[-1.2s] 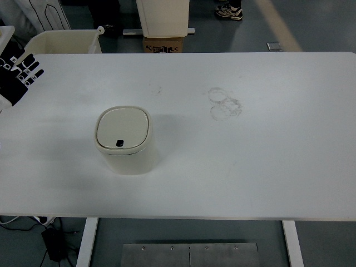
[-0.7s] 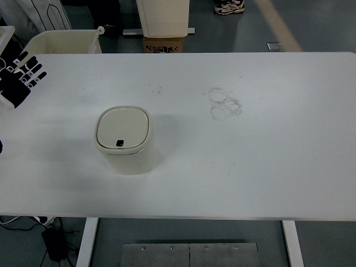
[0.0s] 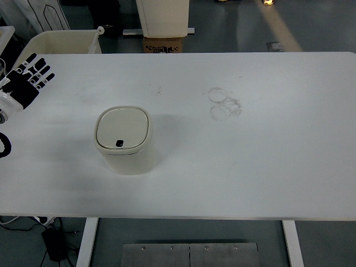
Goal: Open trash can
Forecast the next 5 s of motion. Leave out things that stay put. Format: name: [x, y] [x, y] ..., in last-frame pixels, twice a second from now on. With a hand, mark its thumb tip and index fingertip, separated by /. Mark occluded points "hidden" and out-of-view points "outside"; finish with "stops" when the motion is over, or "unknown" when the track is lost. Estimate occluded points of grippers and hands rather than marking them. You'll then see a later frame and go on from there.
black and white robot hand: [43, 60]/[36, 55] [46, 63]/[38, 57] [49, 66]/[41, 60] [52, 32]/[43, 25] outside [126, 44]/[130, 10] [132, 76]/[146, 38] [127, 110]/[153, 70] [113, 127]/[145, 89] [106, 144]/[142, 104] [102, 157]/[140, 119]

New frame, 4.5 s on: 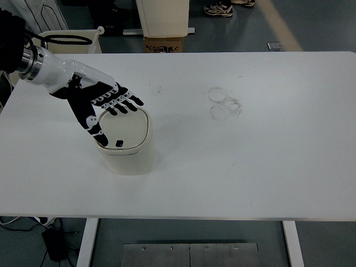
cream trash can lid: [122, 128] [122, 128] [122, 128] [122, 128] [122, 128] [121, 112] [120, 97] stops
black and white robot hand: [106, 145]/[142, 105] [102, 157]/[140, 119] [103, 163]/[139, 127] [103, 168]/[139, 132] [104, 169]/[139, 133] [111, 127]/[144, 88] [125, 75]/[152, 35] [148, 31]/[165, 2] outside [62, 21]/[55, 12] [52, 33]/[43, 26]

